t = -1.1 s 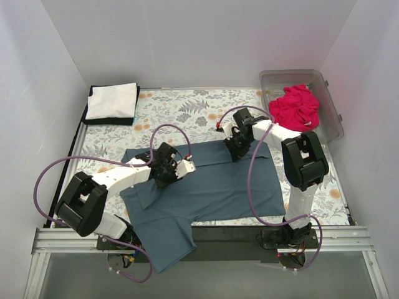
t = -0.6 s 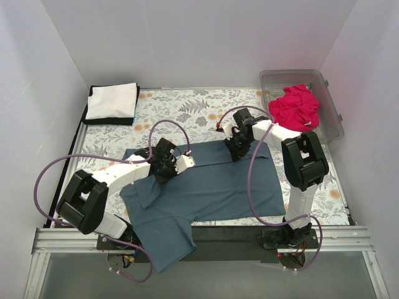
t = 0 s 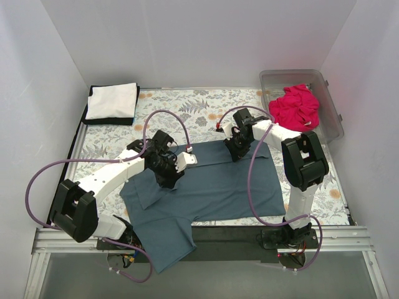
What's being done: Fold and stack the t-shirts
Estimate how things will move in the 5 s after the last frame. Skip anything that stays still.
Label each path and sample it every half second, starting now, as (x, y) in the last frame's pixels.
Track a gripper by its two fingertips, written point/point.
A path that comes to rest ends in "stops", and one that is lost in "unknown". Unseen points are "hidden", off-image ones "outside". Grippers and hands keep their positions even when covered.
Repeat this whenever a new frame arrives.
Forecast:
blue-gray t-shirt: (197, 191) (197, 191) (197, 191) (195, 180) (193, 170) (191, 160) stops
robot's left gripper: (172, 184)/(173, 188) (151, 162)/(155, 165) (135, 165)/(140, 166) (135, 141)/(139, 142) (135, 131)/(144, 133) (126, 159)/(133, 164) (128, 184)/(133, 191) (127, 188)/(133, 194) (128, 194)/(133, 202) (129, 189)/(132, 196) (134, 195)/(135, 196)
robot's right gripper: (234, 161)/(235, 160) (246, 148)/(247, 147) (256, 151)/(257, 150) (255, 143)/(257, 141) (243, 136)/(253, 126) (244, 166)/(251, 155) (261, 195)/(264, 187) (265, 195)/(266, 191) (266, 190)/(266, 190) stops

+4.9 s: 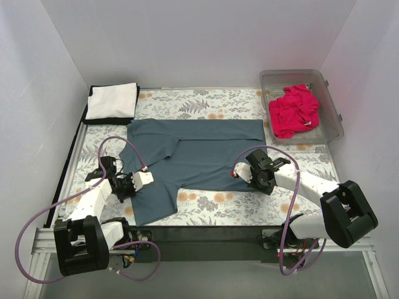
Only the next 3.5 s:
blue-gray t-shirt: (191, 160) (189, 162) (191, 156) (192, 150) (191, 148) stops
robot's left gripper: (134, 195)/(135, 196) (131, 195)/(132, 196) (131, 170)/(132, 170) (131, 152)/(132, 153) (133, 145)/(134, 145) (133, 140)/(134, 141) stops
robot's right gripper: (266, 190)/(266, 190) (269, 187)/(269, 187) (270, 165)/(270, 165) (267, 149)/(267, 149) (266, 144)/(266, 144) (265, 139)/(265, 139) (264, 140)/(264, 140) (262, 143)/(264, 137)

